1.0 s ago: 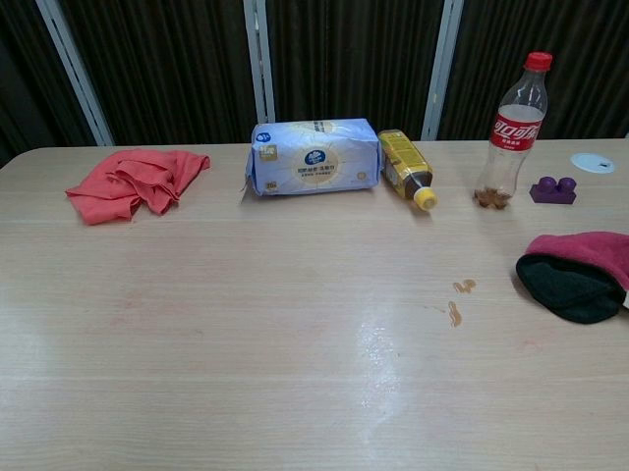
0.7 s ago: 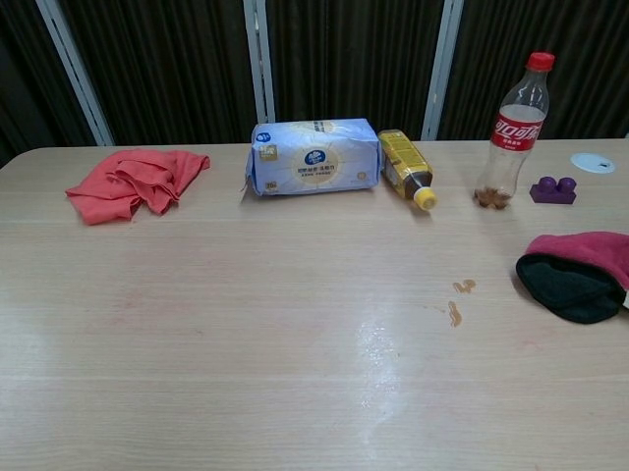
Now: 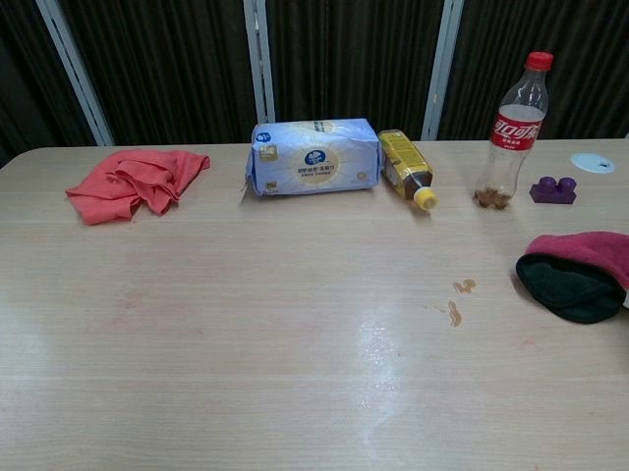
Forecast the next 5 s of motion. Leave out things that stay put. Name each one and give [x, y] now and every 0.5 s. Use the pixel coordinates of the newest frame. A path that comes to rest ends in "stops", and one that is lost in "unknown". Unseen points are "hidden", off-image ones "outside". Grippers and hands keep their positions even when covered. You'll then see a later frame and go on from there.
pink and black cloth: [589, 277] [589, 277] [589, 277] [592, 271] [555, 276] [455, 303] [458, 310] [554, 273] [550, 272] [409, 313] [519, 285]
robot's right hand: outside [601, 240] [590, 251] [595, 245] [585, 253] [465, 275] [448, 311] [552, 256] [546, 258] [407, 302] [513, 272]

